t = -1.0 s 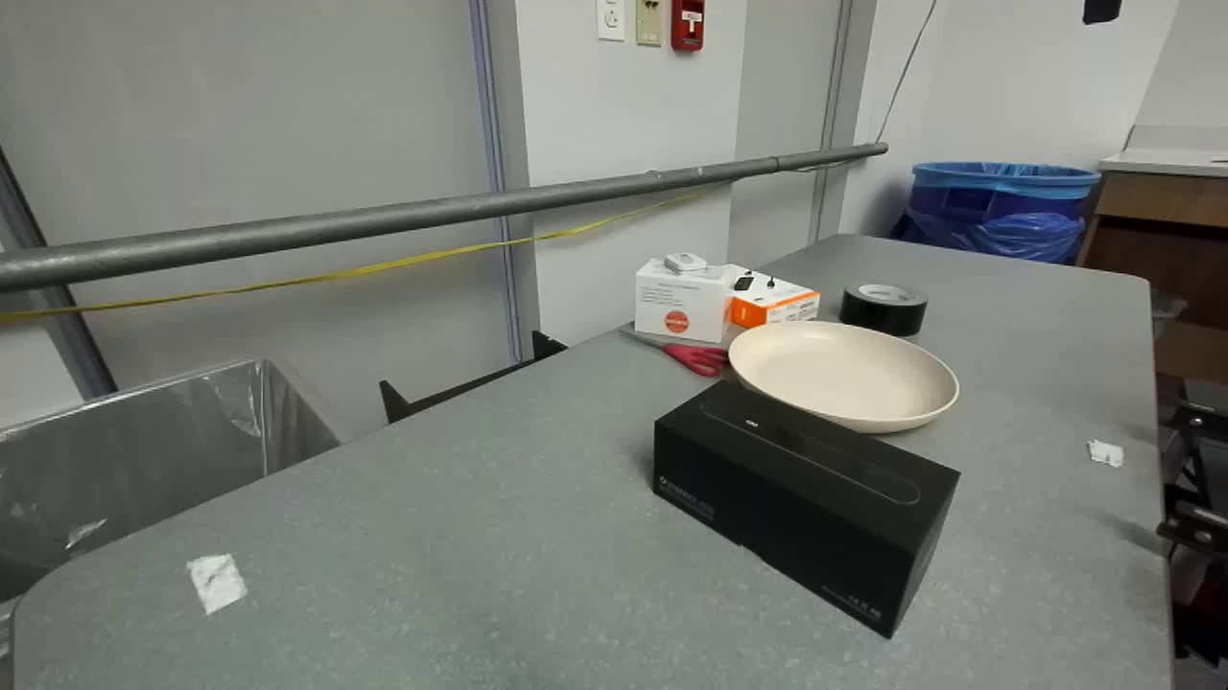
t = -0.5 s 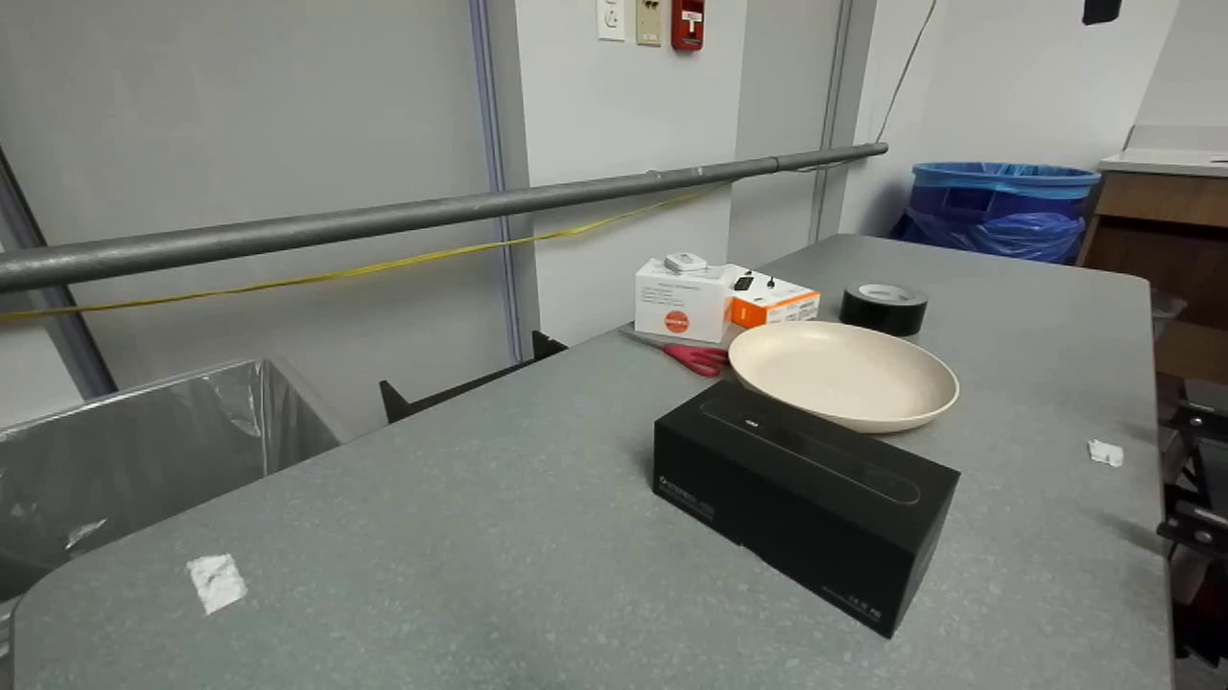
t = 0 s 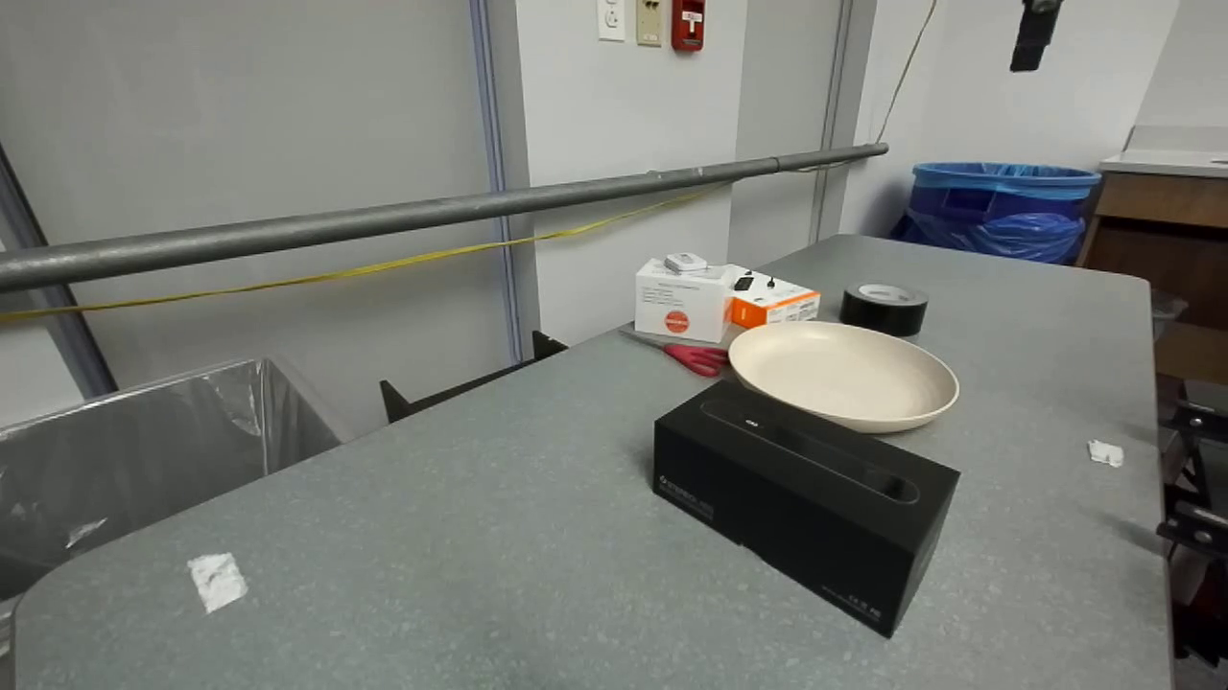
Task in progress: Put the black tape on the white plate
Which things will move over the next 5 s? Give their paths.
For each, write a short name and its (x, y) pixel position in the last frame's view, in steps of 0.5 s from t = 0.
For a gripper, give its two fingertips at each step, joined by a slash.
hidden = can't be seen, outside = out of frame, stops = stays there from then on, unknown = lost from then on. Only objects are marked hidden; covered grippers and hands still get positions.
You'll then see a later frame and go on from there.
black tape roll: (883, 309) (883, 309) (883, 309) (883, 309) (883, 309) (883, 309) (879, 307) (875, 296) (865, 301) (855, 323) (850, 342)
robot gripper: (1021, 69)/(1030, 67) (972, 161)/(986, 163) (939, 216)/(958, 214) (915, 252)/(938, 242) (881, 297)/(911, 284) (857, 306)/(893, 293) (853, 309)/(872, 299) (853, 299)/(863, 290) (853, 309)/(861, 299) (851, 335)/(857, 323) (850, 352)/(855, 338)

